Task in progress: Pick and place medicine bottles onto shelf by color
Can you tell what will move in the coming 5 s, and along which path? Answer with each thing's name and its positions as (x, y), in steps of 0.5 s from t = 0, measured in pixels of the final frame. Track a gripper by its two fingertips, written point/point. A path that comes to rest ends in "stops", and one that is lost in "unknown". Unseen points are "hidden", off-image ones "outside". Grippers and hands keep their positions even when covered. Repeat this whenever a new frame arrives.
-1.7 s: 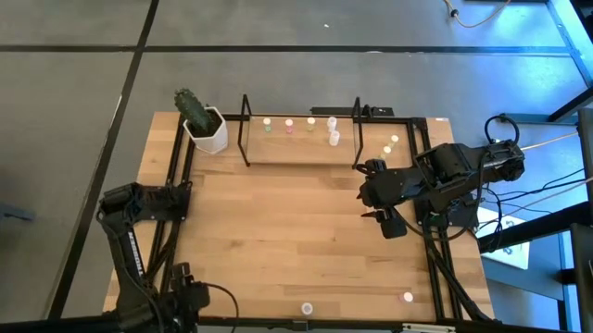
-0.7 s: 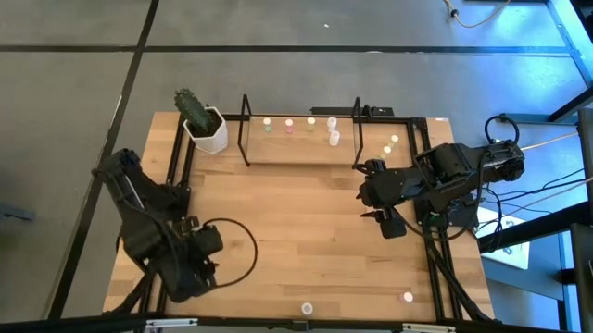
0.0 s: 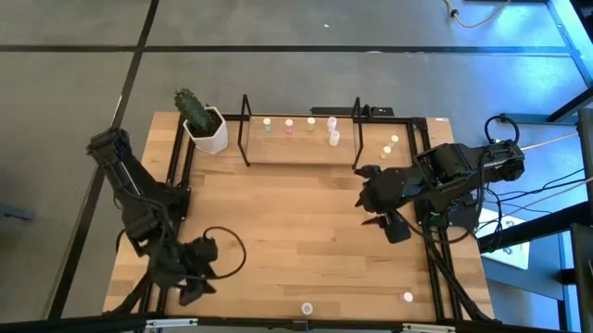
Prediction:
robot's left gripper: (215, 279)/(215, 293) (195, 290)/(192, 305) (198, 281)/(195, 296) (199, 290)/(195, 304) (198, 288)/(196, 302) (198, 288)/(196, 302) (197, 284)/(196, 299) stops
robot's right gripper: (362, 225)/(356, 208) (354, 233)/(345, 216) (353, 232)/(345, 215) (353, 232)/(345, 215) (349, 224)/(342, 206) (348, 224)/(342, 206) (347, 221)/(341, 203) stops

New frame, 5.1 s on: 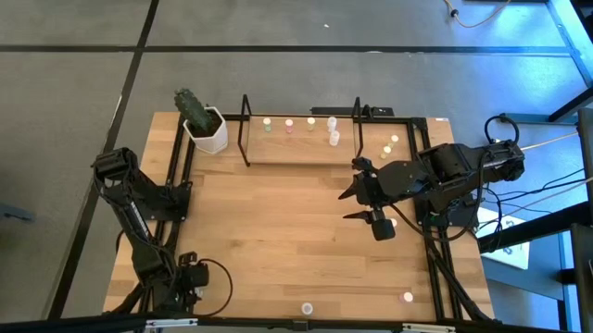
robot's left gripper: (201, 285)/(200, 299) (201, 288)/(200, 302) (197, 287)/(196, 300) (196, 285)/(197, 298) (196, 288)/(197, 295) (200, 289)/(202, 294) (225, 275)/(227, 280) (252, 234)/(256, 239) (265, 173)/(269, 177) (262, 135)/(266, 139) (269, 135)/(273, 138)
robot's right gripper: (344, 218)/(339, 200) (344, 218)/(339, 200) (347, 224)/(341, 207) (347, 225)/(341, 207) (347, 225)/(341, 207) (347, 224)/(341, 207) (343, 217)/(339, 199) (340, 209)/(338, 190) (339, 201)/(338, 183) (339, 201)/(338, 183) (337, 196)/(338, 178)

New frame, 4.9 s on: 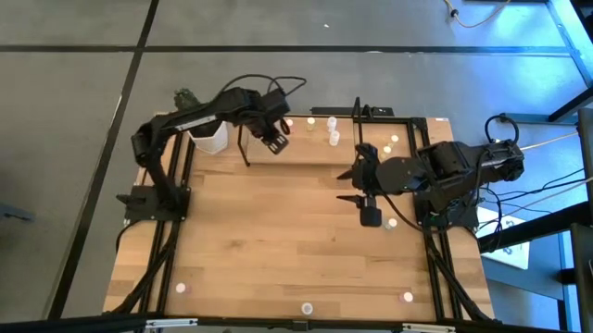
robot's right gripper: (338, 197)/(338, 179) (337, 195)/(338, 177) (337, 195)/(337, 177) (337, 195)/(337, 177) (323, 182)/(326, 165) (314, 180)/(318, 163) (311, 177)/(315, 162) (311, 171)/(317, 156) stops

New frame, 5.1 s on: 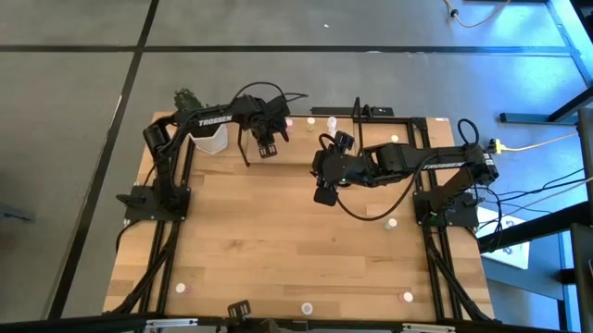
robot's left gripper: (266, 137)/(268, 142) (267, 136)/(269, 141) (267, 136)/(269, 142) (267, 136)/(269, 142) (267, 137)/(269, 142) (267, 137)/(268, 142) (265, 140)/(266, 146) (266, 139)/(267, 146) (264, 135)/(267, 147) (261, 131)/(264, 144) (256, 122)/(260, 136)

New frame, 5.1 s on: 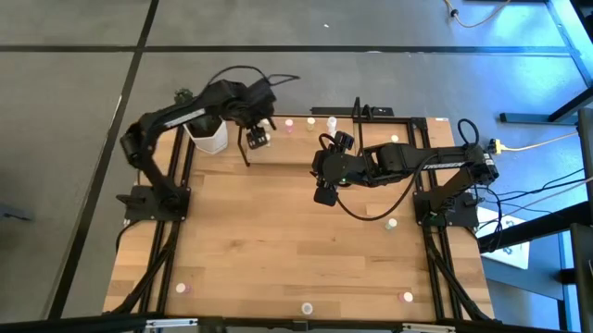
robot's left gripper: (254, 120)/(259, 134) (231, 144)/(238, 159) (225, 174)/(233, 189) (222, 185)/(227, 202) stops
robot's right gripper: (311, 172)/(317, 157) (311, 172)/(316, 156) (308, 171)/(313, 155) (311, 194)/(313, 178) (361, 218)/(365, 203) (380, 225)/(390, 214) (388, 224)/(399, 217) (391, 225)/(402, 218) (389, 227)/(400, 220) (388, 225)/(393, 222) (369, 227)/(374, 223)

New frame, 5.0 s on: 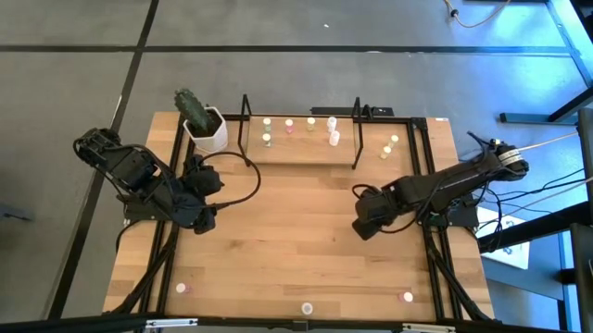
robot's left gripper: (224, 187)/(228, 205) (224, 187)/(228, 205) (224, 187)/(228, 205) (224, 187)/(228, 205) (224, 187)/(228, 205) (224, 187)/(228, 205) (224, 187)/(228, 205) (224, 187)/(228, 205) (226, 188)/(230, 206) (256, 198)/(258, 217) (288, 199)/(288, 217)
robot's right gripper: (369, 227)/(374, 223) (330, 215)/(334, 209) (314, 210)/(316, 204) (316, 211)/(318, 205) (317, 212)/(319, 205) (316, 213)/(318, 204) (316, 216)/(319, 203) (311, 213)/(315, 200) (312, 193)/(317, 178) (322, 181)/(328, 164) (335, 188)/(338, 169)

